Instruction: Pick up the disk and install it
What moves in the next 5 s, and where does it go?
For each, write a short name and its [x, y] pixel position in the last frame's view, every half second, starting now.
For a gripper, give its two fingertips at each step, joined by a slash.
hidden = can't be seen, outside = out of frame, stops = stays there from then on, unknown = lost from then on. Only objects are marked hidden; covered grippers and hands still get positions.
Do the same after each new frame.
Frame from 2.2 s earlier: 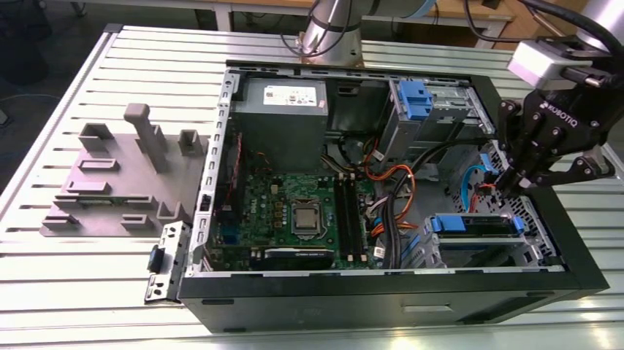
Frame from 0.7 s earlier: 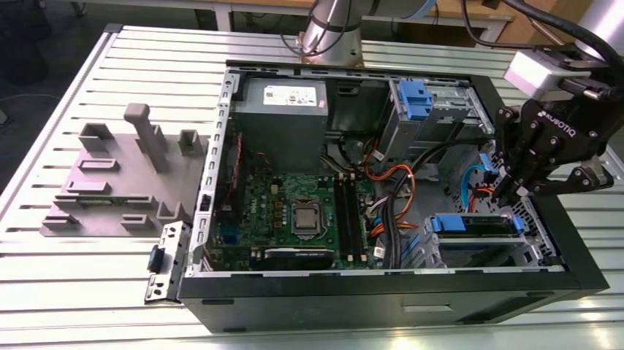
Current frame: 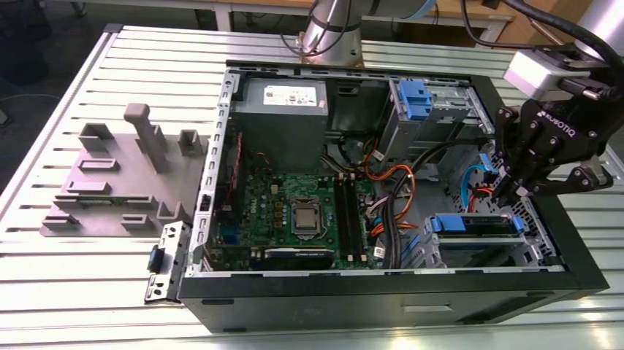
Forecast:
gripper: [504, 197]/[508, 201] [503, 197]/[508, 201] [503, 195]/[507, 200] [503, 197]/[507, 202] [503, 203]/[507, 208] [498, 206]/[503, 211] [498, 208]/[502, 213] [499, 208]/[503, 213] [498, 208]/[501, 213] stops

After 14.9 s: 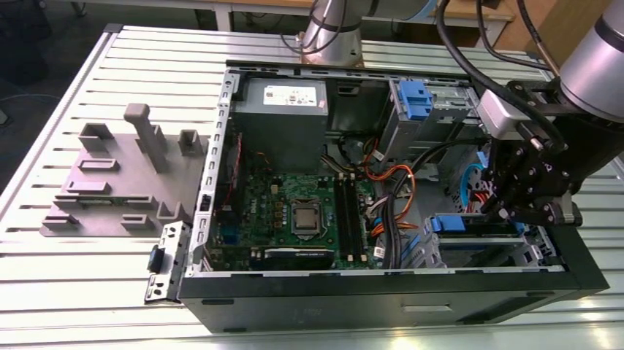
gripper: [491, 213]/[493, 219] [491, 214]/[493, 219] [490, 213]/[493, 219] [493, 207]/[498, 217] [495, 207]/[499, 214] [497, 210]/[497, 211] [496, 210]/[496, 210] [496, 210]/[496, 210] [496, 209]/[496, 210] [498, 205]/[498, 206] [497, 202]/[497, 202]

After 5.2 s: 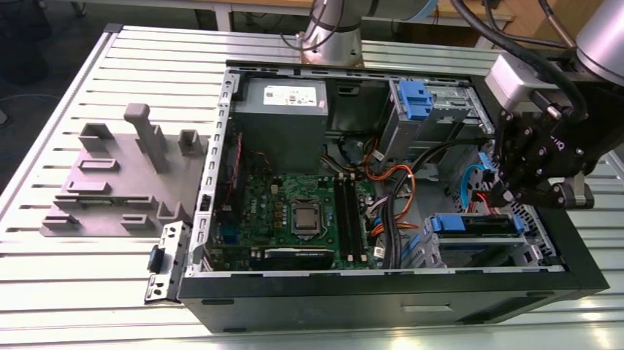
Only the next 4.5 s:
gripper: [496, 201]/[496, 201] [496, 196]/[496, 197] [495, 189]/[496, 190] [496, 183]/[496, 183] [496, 177]/[497, 177] [493, 170]/[494, 170] [493, 169]/[494, 170] [491, 170]/[494, 175] [488, 169]/[494, 180] [486, 170]/[493, 183]

